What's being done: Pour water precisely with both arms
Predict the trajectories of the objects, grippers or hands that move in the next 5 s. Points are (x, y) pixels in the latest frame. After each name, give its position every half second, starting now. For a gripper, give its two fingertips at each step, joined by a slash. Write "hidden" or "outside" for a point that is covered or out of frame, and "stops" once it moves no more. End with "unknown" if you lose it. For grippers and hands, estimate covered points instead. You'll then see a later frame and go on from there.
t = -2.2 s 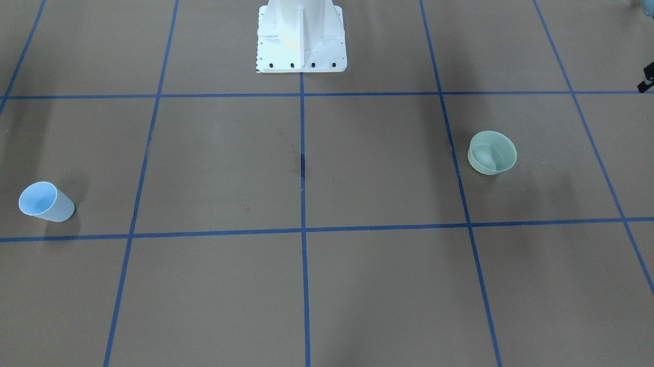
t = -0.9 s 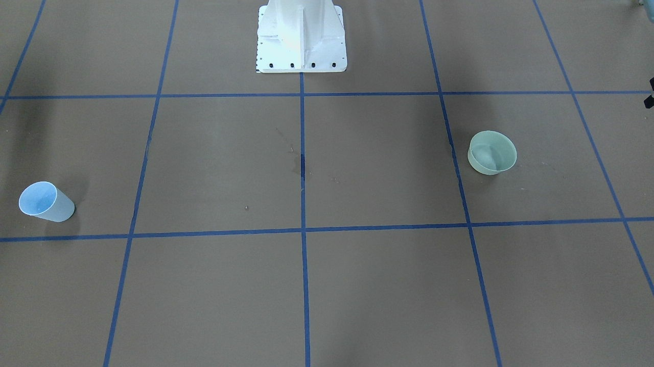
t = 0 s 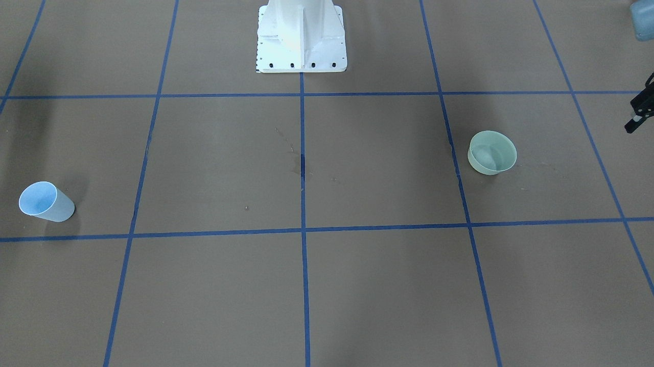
pale green bowl: (493, 153) (493, 153) (493, 153) (487, 152) (477, 149) (429, 150) (380, 152) (339, 159) (305, 165) stops
robot's left gripper: (650, 144)/(610, 134) (558, 152)/(524, 147) (528, 155)/(496, 150) (520, 159)/(495, 155) (499, 154)/(498, 154) (474, 152)/(473, 152) (404, 158)/(403, 158) (340, 170)/(339, 170) (327, 170)/(326, 170) (341, 171)/(316, 165) (409, 149)/(369, 139)

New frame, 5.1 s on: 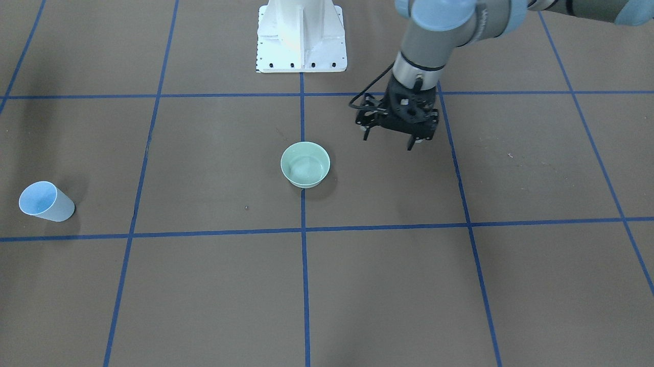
light blue cup: (47, 202) (47, 202) (47, 202) (47, 202) (47, 202) (47, 202) (45, 202) (41, 203) (37, 204) (34, 206) (27, 209)
robot's left gripper: (442, 147)/(401, 136) (609, 147)/(561, 133) outside outside outside stops
robot's right gripper: outside (30, 135)/outside (86, 150)/(45, 142) (85, 166)/(50, 149) (80, 188)/(50, 168) (81, 200)/(52, 180) (71, 205)/(42, 183) (58, 210)/(30, 187) (54, 216)/(27, 192) (54, 227)/(28, 202) (41, 228)/(21, 209)

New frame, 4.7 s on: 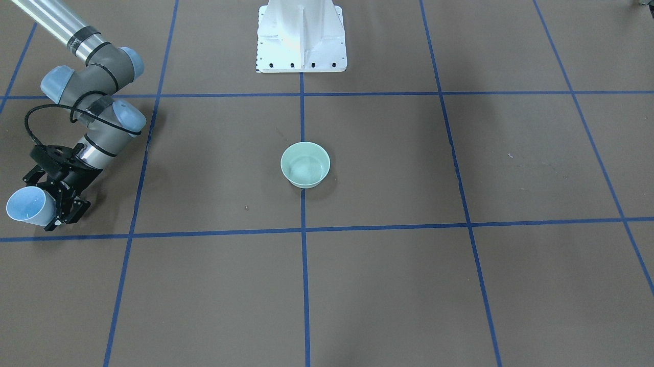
light blue cup: (33, 207) (23, 210) (36, 210) (62, 208) (88, 206) (131, 191) (182, 169) (234, 147) (256, 142) (276, 137) (278, 129)
robot's right gripper: (49, 228)/(24, 203) (38, 229)/(19, 210) (29, 235)/(8, 216) (54, 241)/(25, 228) (103, 228)/(69, 225) (170, 191)/(138, 200) (221, 155)/(199, 172) (247, 146)/(230, 166) (275, 143)/(262, 163) (280, 136)/(267, 155) (279, 130)/(266, 148)

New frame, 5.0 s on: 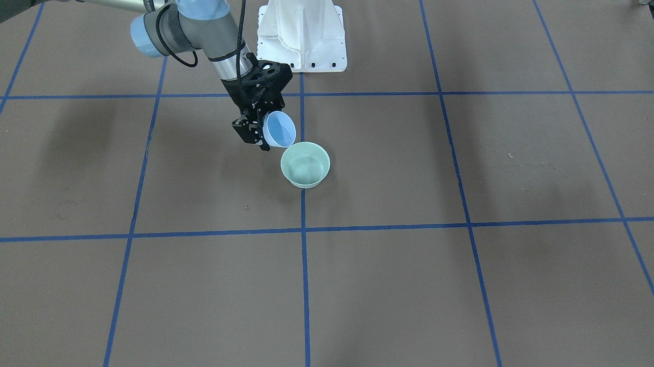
light blue cup: (278, 129) (282, 130) (286, 130) (288, 132) (289, 135) (289, 136) (288, 137) (295, 135) (303, 131) (290, 140) (274, 150)
robot's right gripper: (279, 130)/(266, 148) (282, 129)/(269, 147) (284, 130)/(271, 147) (283, 131)/(271, 148) (285, 134)/(273, 151) (285, 135)/(273, 152) (284, 135)/(272, 152) (288, 134)/(275, 151) (304, 131)/(290, 149) (313, 134)/(293, 152) (305, 149)/(278, 163)

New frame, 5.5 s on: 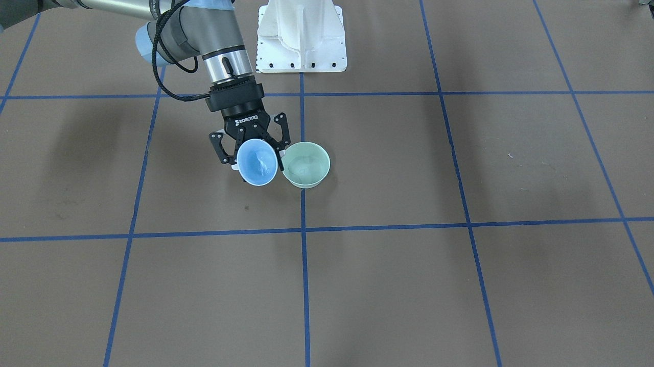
light blue cup: (257, 161) (170, 182) (115, 193) (76, 197) (38, 202) (38, 205) stops
robot's right gripper: (259, 181)/(227, 187) (190, 202)/(157, 201) (131, 207)/(100, 202) (78, 213)/(50, 204) (55, 220)/(28, 208) (56, 221)/(23, 205) (58, 221)/(23, 205) (54, 219)/(19, 203) (33, 219)/outside (32, 222)/outside (22, 220)/outside

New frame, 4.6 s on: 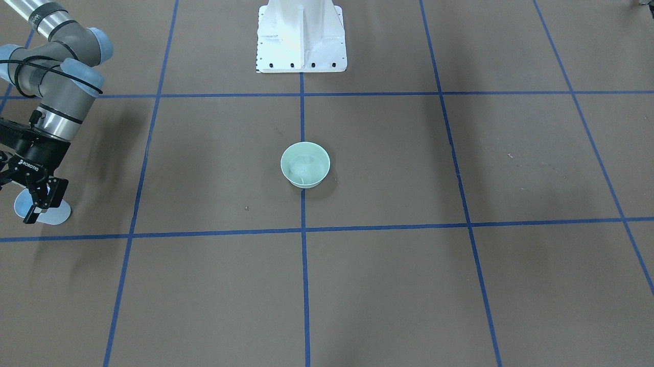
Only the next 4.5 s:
robot's right gripper: (34, 222)/outside (13, 220)/outside outside outside outside outside outside stops

